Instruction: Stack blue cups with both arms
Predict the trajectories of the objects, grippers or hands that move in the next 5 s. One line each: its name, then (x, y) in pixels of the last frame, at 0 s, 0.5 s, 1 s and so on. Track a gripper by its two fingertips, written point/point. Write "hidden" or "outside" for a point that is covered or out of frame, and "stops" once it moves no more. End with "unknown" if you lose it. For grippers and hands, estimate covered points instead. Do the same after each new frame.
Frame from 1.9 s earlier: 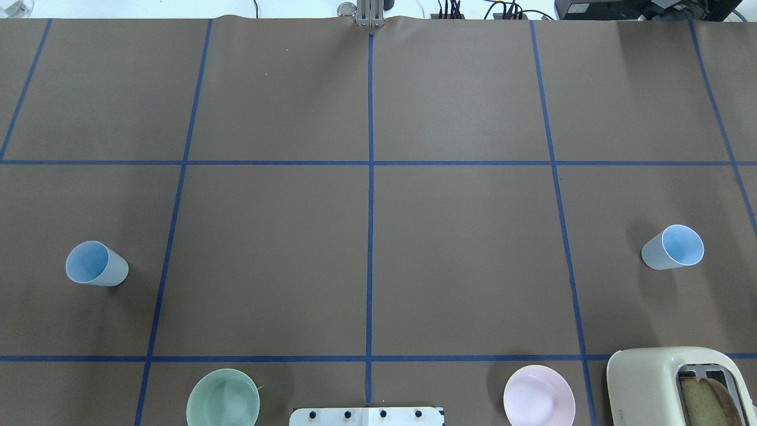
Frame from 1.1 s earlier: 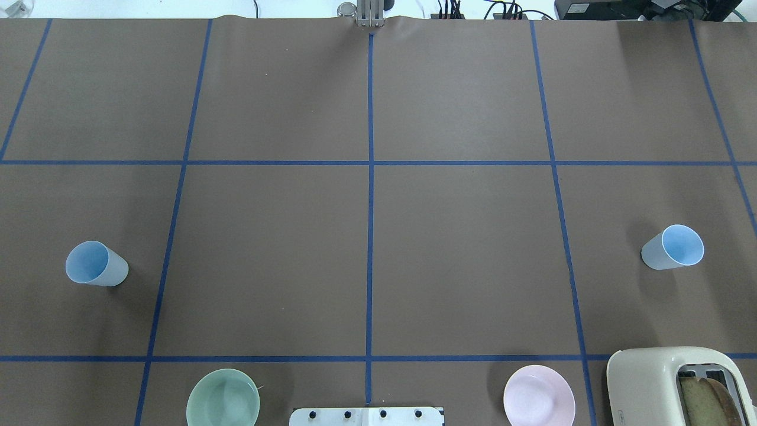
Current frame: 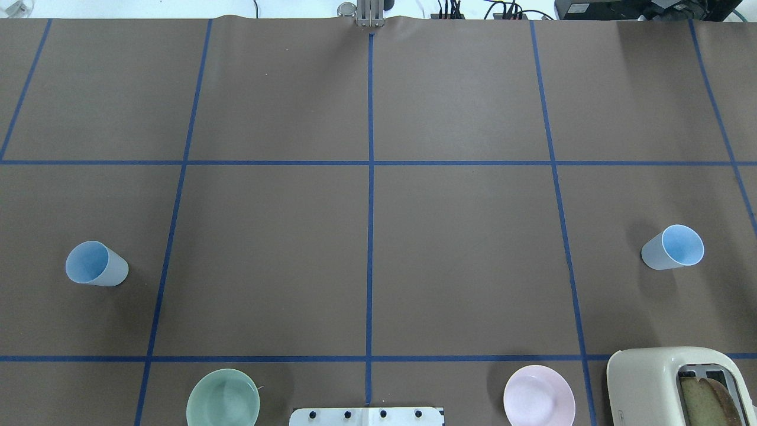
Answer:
light blue cup: (97, 264) (97, 264) (97, 264) (97, 264) (97, 264) (99, 262) (144, 236) (252, 194) (337, 205) (371, 219) (366, 220)
robot's left gripper: outside outside outside/(26, 203) (27, 239)/(70, 246) (59, 257)/(86, 263) (79, 260)/(80, 260) (116, 235)/(117, 236) (235, 187)/(236, 188) (336, 205)/(337, 205) (354, 216)/(355, 216) (341, 212)/(365, 214)

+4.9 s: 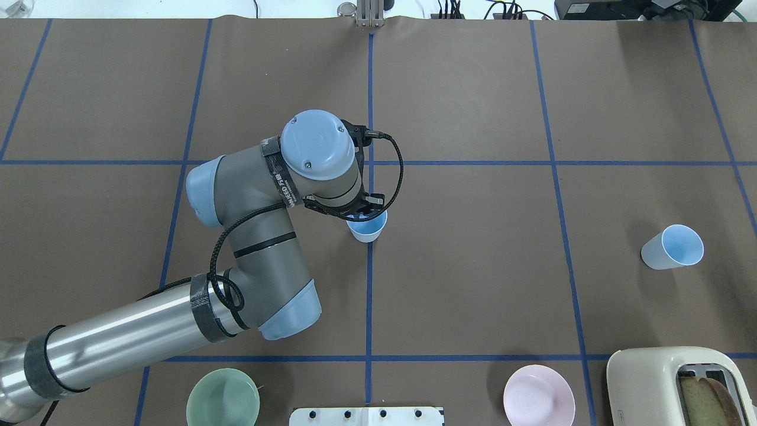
light blue cup: (673, 247) (673, 247) (673, 247) (673, 247) (673, 247) (673, 247) (673, 247) (667, 242) (612, 209) (528, 161) (427, 151)
robot's left gripper: (345, 214)/(362, 216) (301, 175)/(349, 181) (116, 91)/(161, 111) outside outside outside outside outside outside outside outside
robot's right gripper: outside outside outside (741, 171)/outside (711, 206)/(752, 191) (685, 228)/(722, 210) (673, 235)/(703, 220) (678, 229)/(681, 227) (664, 218)/(665, 217) (575, 146)/(576, 146) (446, 141)/(448, 141)

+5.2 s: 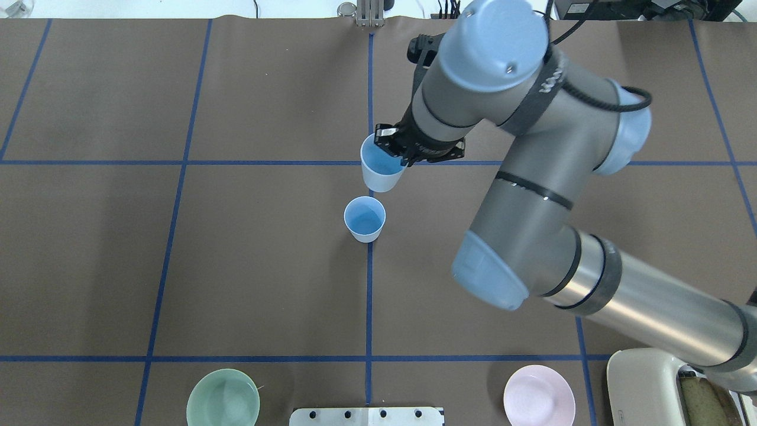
light blue cup: (382, 163) (361, 197) (362, 211) (365, 219) stops
robot's right gripper: (408, 159)/(410, 160) (380, 197)/(382, 198) (382, 213)/(383, 214) (386, 221)/(388, 221) (377, 219)/(391, 220) (366, 195)/(414, 199) (450, 123)/(499, 121) (630, 88)/(678, 74) outside outside outside

